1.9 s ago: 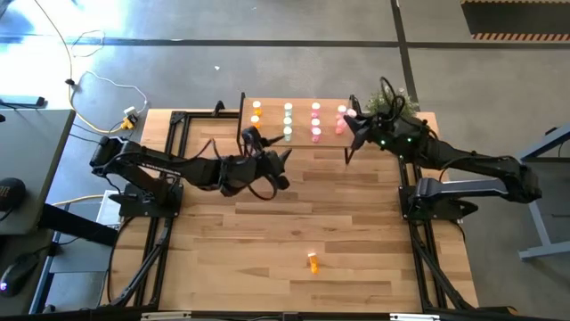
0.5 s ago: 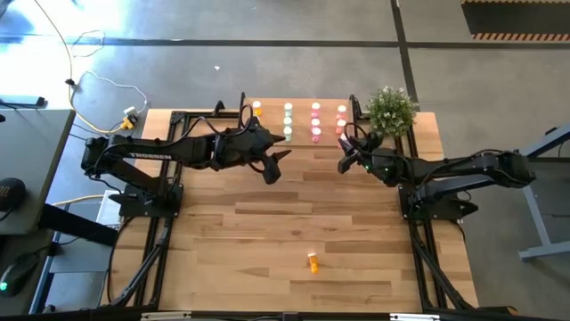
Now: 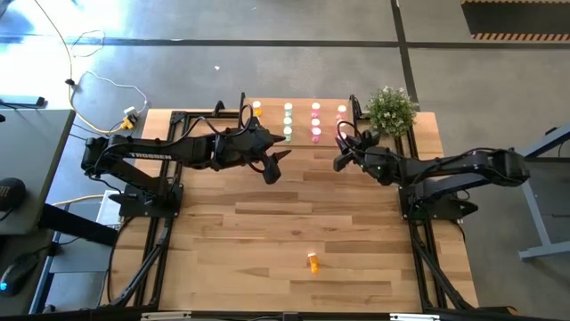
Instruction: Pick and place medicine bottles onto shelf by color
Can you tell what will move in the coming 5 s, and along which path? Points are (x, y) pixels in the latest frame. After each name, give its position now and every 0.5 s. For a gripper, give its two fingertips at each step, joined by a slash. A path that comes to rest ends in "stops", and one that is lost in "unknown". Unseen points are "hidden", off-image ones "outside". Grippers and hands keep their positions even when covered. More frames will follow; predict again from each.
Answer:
robot's right gripper: (336, 138)/(341, 135) (336, 135)/(341, 132) (337, 134)/(341, 131) (334, 137)/(338, 135) (348, 135)/(354, 133) (345, 138)/(350, 137) (343, 136)/(348, 135) (338, 134)/(343, 132) stops

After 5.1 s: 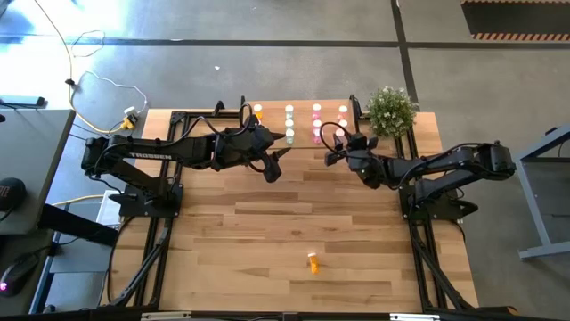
robot's left gripper: (285, 136)/(291, 148) (285, 137)/(290, 148) (285, 137)/(290, 148) (285, 137)/(290, 148) (285, 137)/(290, 148) (279, 133)/(285, 144) (277, 130)/(282, 140) (277, 125)/(281, 135) stops
robot's right gripper: (334, 134)/(342, 131) (332, 135)/(340, 132) (333, 135)/(342, 132) (335, 138)/(344, 135) (334, 142)/(342, 139) (327, 146)/(335, 141) (332, 125)/(339, 119) (334, 118)/(338, 112) (330, 134)/(331, 130) (328, 137)/(328, 137) (331, 136)/(331, 136)

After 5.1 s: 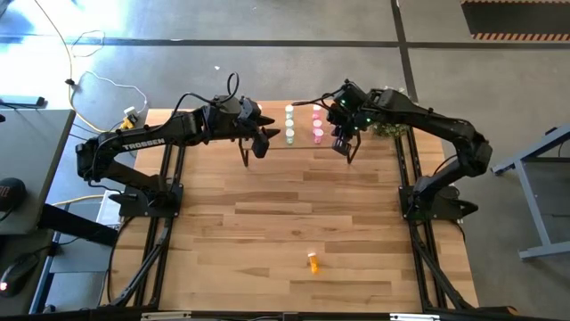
orange medicine bottle with white cap: (313, 262) (313, 262) (313, 262) (313, 262) (313, 262) (313, 262) (313, 262) (313, 262) (312, 262) (306, 257) (277, 231)
robot's left gripper: (275, 122)/(280, 130) (275, 122)/(280, 130) (273, 123)/(278, 131) (256, 140)/(260, 150) (256, 166)/(258, 176) (257, 171)/(258, 181) (256, 171)/(258, 181) (255, 172)/(257, 181) (255, 172)/(257, 182) (254, 177)/(255, 187) (249, 182)/(249, 194)
robot's right gripper: (332, 135)/(332, 135) (336, 136)/(336, 136) (333, 133)/(333, 133) (326, 177)/(326, 177) (322, 223)/(324, 223) (315, 251)/(321, 249) (313, 272)/(320, 269) (313, 269)/(320, 266) (313, 270)/(319, 268) (310, 267)/(313, 266) (278, 239)/(280, 236)

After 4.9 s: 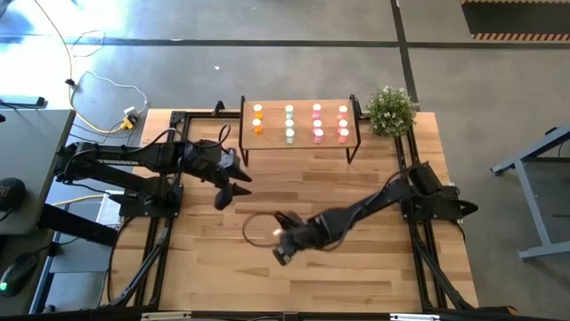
orange medicine bottle with white cap: (281, 238) (257, 202) (252, 203) (250, 202) (250, 201) (250, 200) (250, 199) (249, 180) (248, 149) (253, 136) (257, 130)
robot's left gripper: (252, 182)/(252, 192) (245, 191)/(241, 204) (247, 192)/(244, 204) (250, 194)/(247, 206) (250, 193)/(248, 202) (249, 195)/(248, 201) (249, 195)/(248, 201) (247, 185)/(247, 191) (244, 147)/(245, 153) (250, 133)/(252, 139) (252, 133)/(255, 138)
robot's right gripper: (284, 246)/(287, 244) (261, 211)/(263, 208) (256, 208)/(257, 205) (254, 207)/(256, 203) (253, 205)/(255, 202) (253, 205)/(255, 202) (253, 207)/(255, 200) (258, 192)/(263, 184) (275, 146)/(282, 139) (292, 126)/(300, 118) (305, 120)/(313, 113)

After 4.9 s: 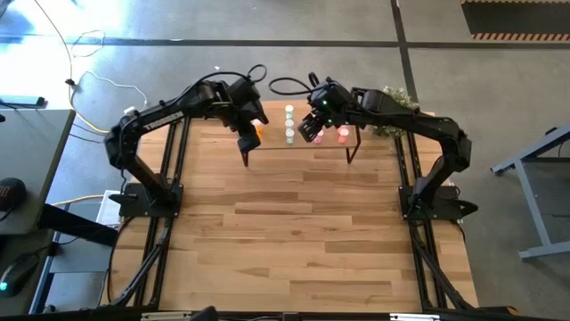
robot's left gripper: (253, 130)/(255, 136) (254, 135)/(256, 141) (254, 134)/(256, 140) (254, 132)/(257, 140) (254, 126)/(258, 136) (245, 121)/(249, 132) (245, 142)/(247, 154) (233, 169)/(232, 181) (220, 175)/(218, 187) stops
robot's right gripper: (304, 121)/(312, 114) (306, 118)/(314, 111) (307, 118)/(314, 110) (307, 118)/(314, 110) (307, 118)/(314, 110) (307, 117)/(314, 110) (298, 128)/(305, 120) (289, 129)/(295, 121) (312, 115)/(316, 106) (355, 139)/(357, 130) (354, 172)/(354, 163)

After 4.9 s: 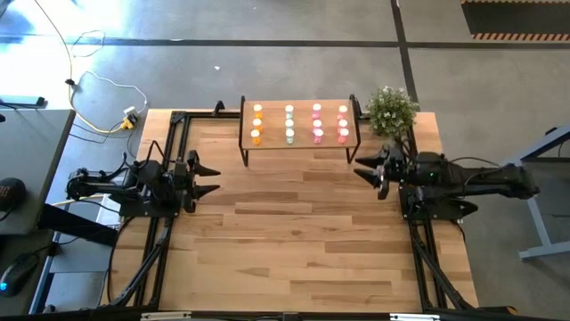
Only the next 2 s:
robot's right gripper: (354, 168)/(355, 160) (356, 179)/(356, 171) stops

